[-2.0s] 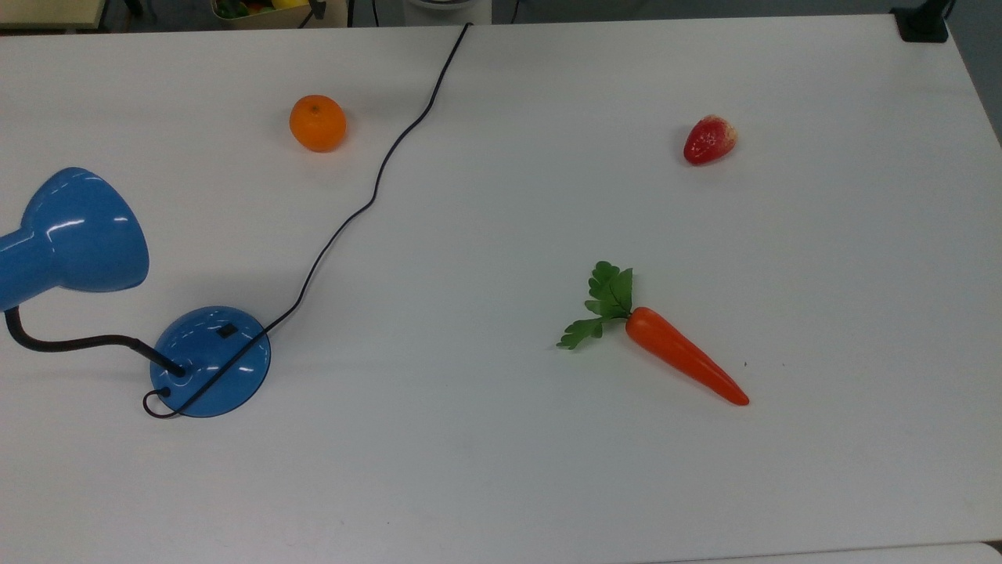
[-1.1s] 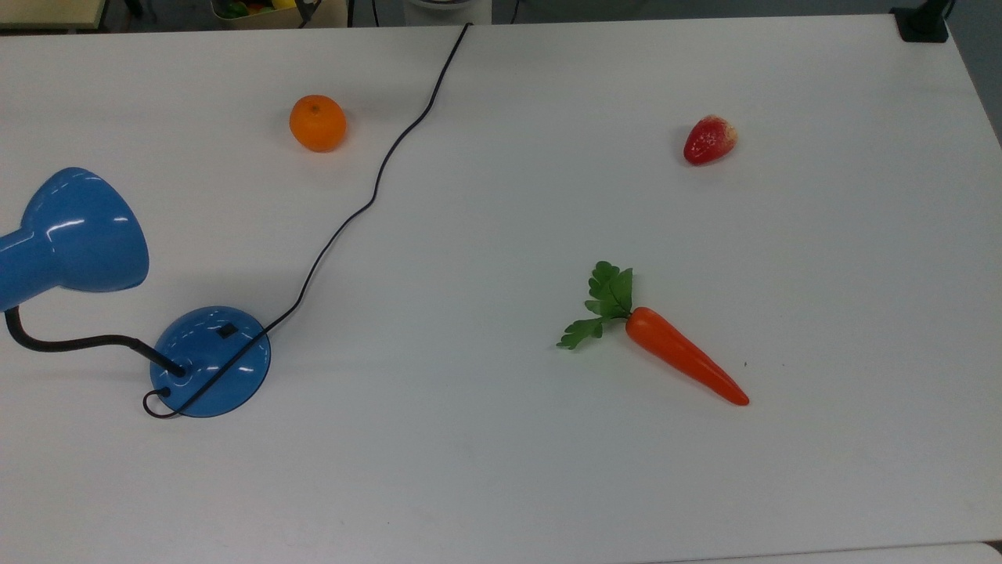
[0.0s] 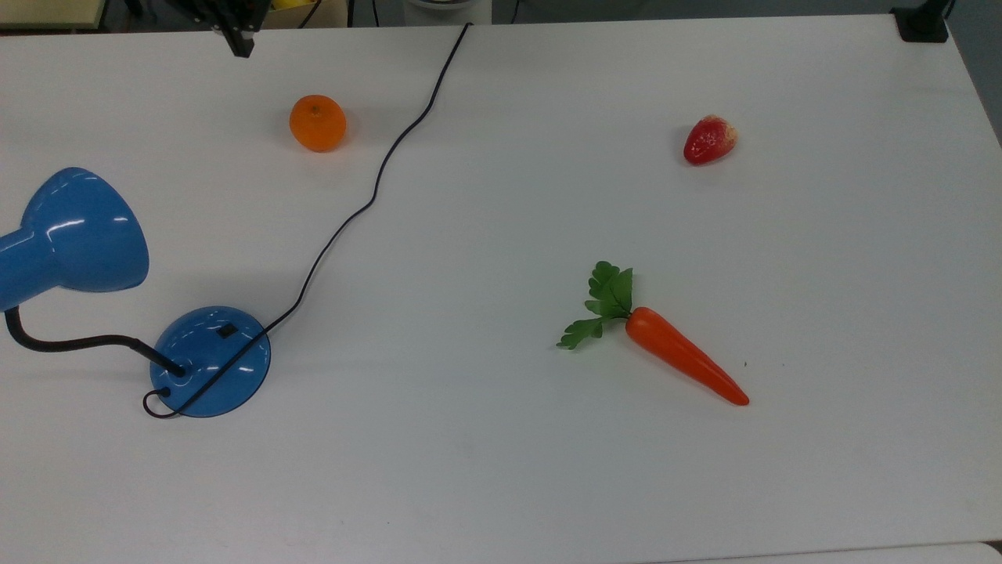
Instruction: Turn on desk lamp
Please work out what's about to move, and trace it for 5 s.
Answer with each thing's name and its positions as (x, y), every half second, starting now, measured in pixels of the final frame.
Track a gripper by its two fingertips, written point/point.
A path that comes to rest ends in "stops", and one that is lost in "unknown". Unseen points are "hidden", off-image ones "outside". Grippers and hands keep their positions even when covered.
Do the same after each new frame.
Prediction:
gripper: (241, 52)/(247, 53) (209, 99)/(212, 100) (196, 130)/(197, 131) (200, 160)/(201, 160) (200, 179)/(201, 179) (206, 213)/(207, 214) (222, 267)/(224, 268) (239, 293)/(240, 293) (242, 299)/(243, 299) (237, 309)/(238, 309) (231, 315)/(231, 315)

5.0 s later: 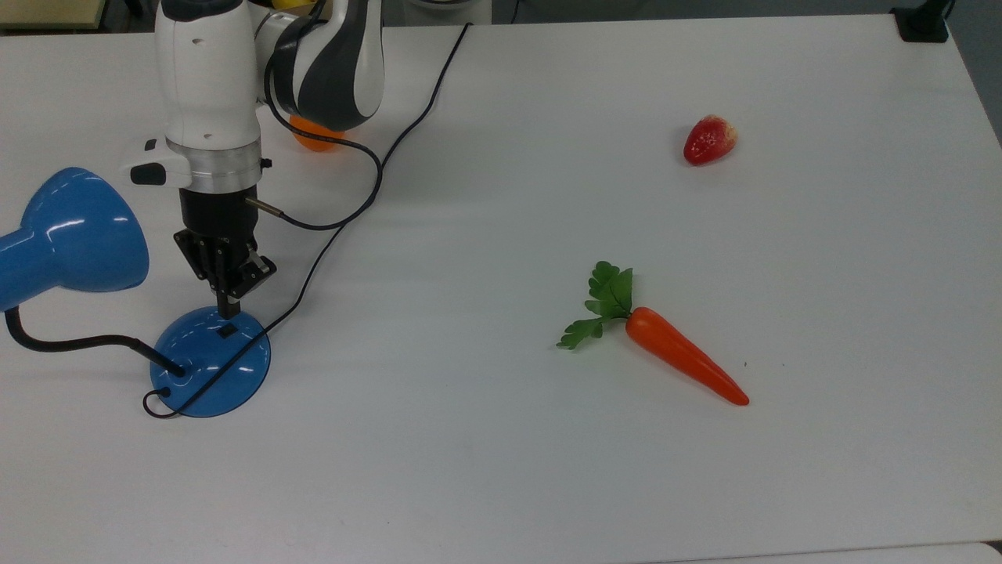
gripper: (231, 315)/(232, 315) (227, 329)/(228, 330) (226, 334)/(227, 334) (225, 339)/(225, 339) (223, 343)/(224, 343) (218, 343)/(218, 343) (209, 325)/(210, 325) (229, 275)/(230, 275) (256, 214)/(257, 214) (279, 122)/(296, 123) (250, 33)/(328, 31)

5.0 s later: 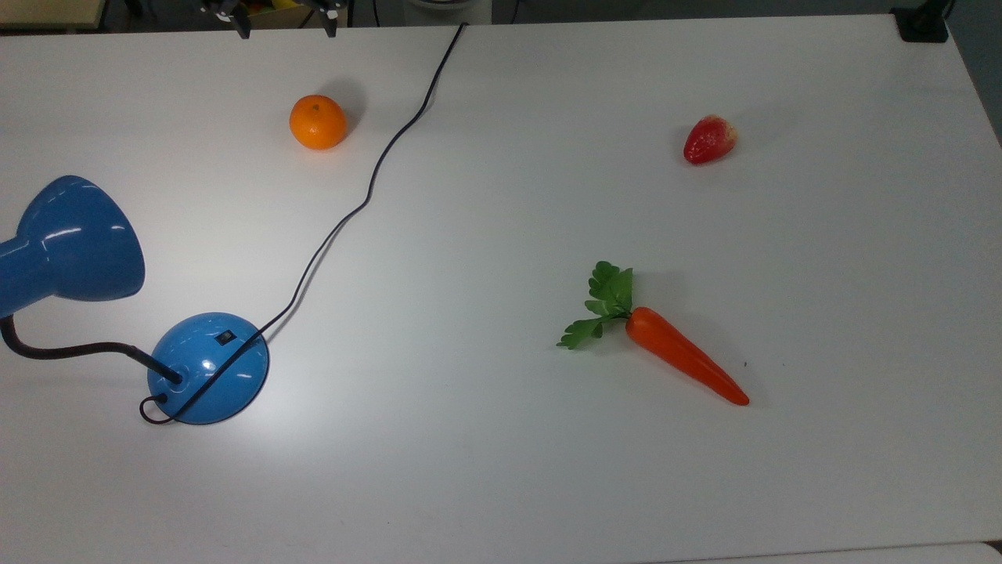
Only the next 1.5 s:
gripper: (250, 34)/(328, 33) (255, 25)/(334, 22) (229, 18)/(306, 18) (228, 18)/(307, 19)

